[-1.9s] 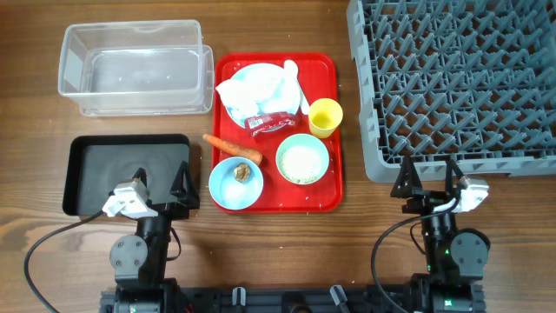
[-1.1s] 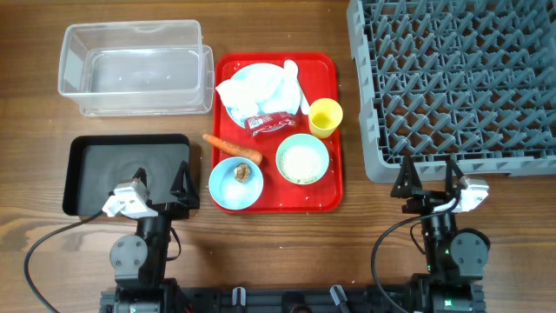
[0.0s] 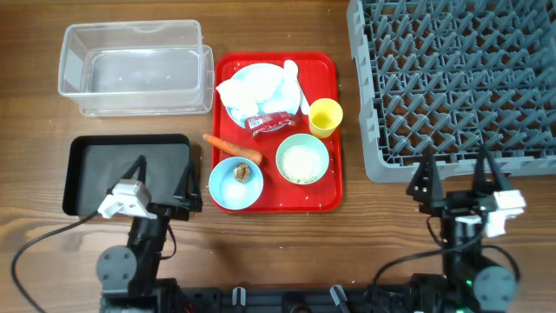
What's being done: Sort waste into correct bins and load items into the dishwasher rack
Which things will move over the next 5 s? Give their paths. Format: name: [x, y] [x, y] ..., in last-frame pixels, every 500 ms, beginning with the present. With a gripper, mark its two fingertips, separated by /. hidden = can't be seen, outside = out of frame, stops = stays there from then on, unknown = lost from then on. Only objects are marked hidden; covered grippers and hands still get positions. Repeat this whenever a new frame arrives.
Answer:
crumpled white napkin: [249, 92] [249, 92] [249, 92] [249, 92] [249, 92] [249, 92] [260, 88] [257, 54] [198, 63] [155, 83] [156, 82]
red wrapper: [270, 123] [270, 123] [270, 123] [270, 123] [270, 123] [271, 125] [277, 136] [279, 140] stops
robot's left gripper: [144, 156]/[189, 160] [129, 108]/[180, 108] [150, 79]/[198, 73] [184, 89]/[225, 83] [221, 74]/[263, 80] [230, 98]/[265, 110] [250, 107]/[251, 107] [249, 67]/[249, 68] [149, 45]/[151, 45] [134, 62]/[174, 57] [220, 87]/[252, 103]
robot's right gripper: [429, 148]/[482, 144] [418, 84]/[474, 73] [391, 42]/[434, 39] [361, 58]/[400, 62] [350, 71]/[393, 73] [351, 80]/[394, 82] stops

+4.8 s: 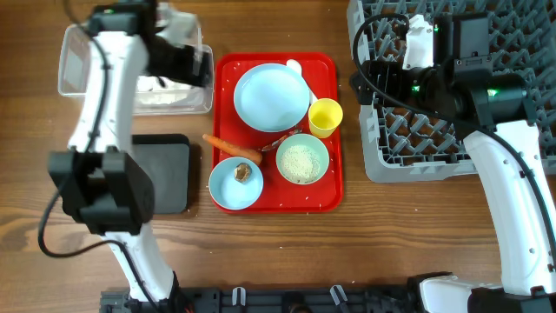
red wrapper: [280, 141] [280, 141] [280, 141] [277, 138] [275, 130] [232, 108] [160, 75] [167, 79] [178, 75] stops
robot's left gripper: [179, 71]/[217, 81] [244, 111]/[265, 126] [253, 134]/[271, 147] [260, 138]/[267, 142] [263, 146]/[263, 146] [218, 71]/[218, 71] [142, 50]/[142, 50] [127, 61]/[168, 55] [196, 106]/[235, 107] [241, 169]/[282, 180] [234, 187]/[267, 195]

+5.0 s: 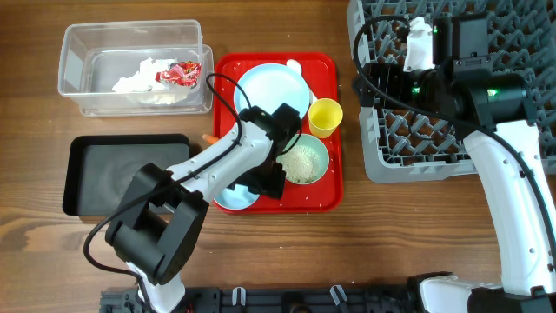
light blue bowl: [235, 183] [235, 185] [225, 164] [191, 144] [154, 149] [146, 149] [145, 145] [145, 145] [146, 153] [147, 150] [168, 131]
brown food scrap: hidden hidden hidden hidden [142, 161] hidden hidden hidden hidden [142, 187] [132, 192]
robot's left gripper: [234, 188]/[267, 196] [254, 195]/[264, 197] [255, 193]/[255, 193] [221, 141]/[221, 141] [173, 136]/[173, 136] [156, 146]/[156, 146] [151, 135]/[151, 135] [151, 137]/[151, 137] [158, 148]/[158, 148] [142, 130]/[141, 130] [151, 114]/[151, 114]

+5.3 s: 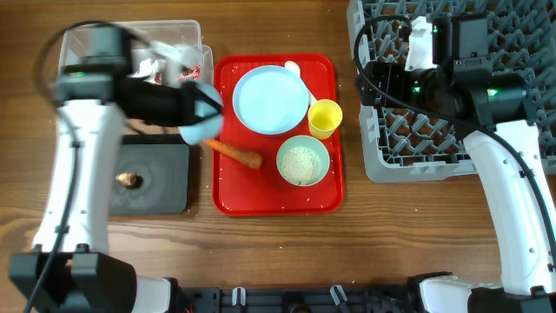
light blue bowl: [200, 114] [240, 171] [257, 191] stops
brown food scrap: [129, 180] [127, 193] [127, 198] [127, 198] [127, 198] [127, 198] [127, 198] [127, 198] [127, 198] hidden [127, 198]
green bowl: [303, 161] [303, 161] [303, 161] hidden hidden hidden hidden [299, 154] [284, 142] [202, 120] [155, 147]
white rice: [300, 166] [300, 166] [300, 166] hidden hidden hidden hidden hidden hidden [200, 126] [151, 155]
robot's left gripper: [220, 110]/[220, 110] [253, 163]/[255, 164] [263, 181]/[266, 182] [270, 127]/[303, 138] [307, 156]/[331, 180] [311, 170]/[322, 185] [314, 174]/[319, 180] [312, 174]/[312, 174] [311, 150]/[311, 150] [216, 113]/[216, 113] [167, 138]/[167, 137]
robot's right gripper: [357, 81]/[401, 84] [358, 81]/[403, 83] [358, 81]/[403, 83] [358, 82]/[403, 84] [369, 78]/[415, 82] [390, 75]/[436, 85] stops

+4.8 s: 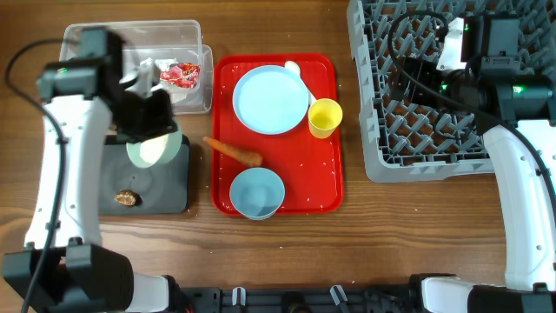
green bowl: [155, 142] [156, 156] [144, 141] [144, 138] [145, 139] [203, 131] [264, 123] [306, 153] [317, 173] stops
white rice: [153, 146] [148, 167] [144, 178] [141, 178] stops
robot's left gripper: [175, 128]/[175, 128] [160, 147]/[160, 147] [138, 135]/[138, 135] [134, 130]/[134, 130] [134, 130]/[134, 130] [165, 97]/[165, 97] [284, 126]/[284, 126] [324, 164]/[324, 164] [317, 161]/[330, 174] [309, 101]/[337, 121] [296, 83]/[326, 100]
robot's right gripper: [390, 79]/[436, 89] [390, 79]/[436, 89] [390, 80]/[436, 90] [390, 80]/[436, 90] [390, 80]/[436, 90] [390, 80]/[436, 90] [390, 80]/[436, 90] [390, 80]/[436, 90] [390, 80]/[436, 90] [389, 77]/[434, 87] [376, 65]/[419, 75]

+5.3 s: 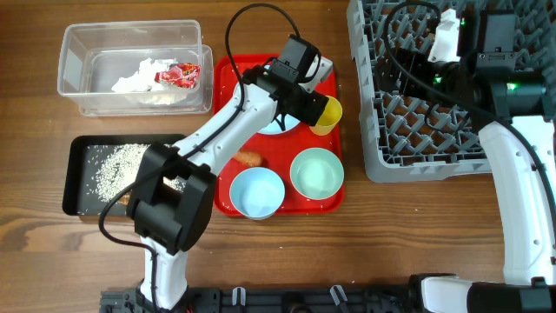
yellow cup: [325, 116] [324, 115] [322, 110] [323, 85] [308, 71] [291, 57] [289, 54] [289, 51] [292, 47] [315, 44] [347, 42]
robot's left gripper: [299, 98]/[321, 110] [306, 108]/[312, 111] [311, 105]/[311, 105] [312, 88]/[312, 88] [298, 75]/[298, 75] [286, 60]/[286, 60] [287, 58]/[287, 58] [287, 55]/[287, 55] stops
robot's right gripper: [376, 68]/[418, 78] [376, 68]/[418, 78] [376, 68]/[418, 78] [374, 66]/[416, 75] [357, 69]/[394, 73] [339, 59]/[365, 47] [300, 67]/[318, 52] [287, 69]/[297, 53] [287, 68]/[294, 57] [322, 54]/[329, 46] [373, 64]/[384, 67]

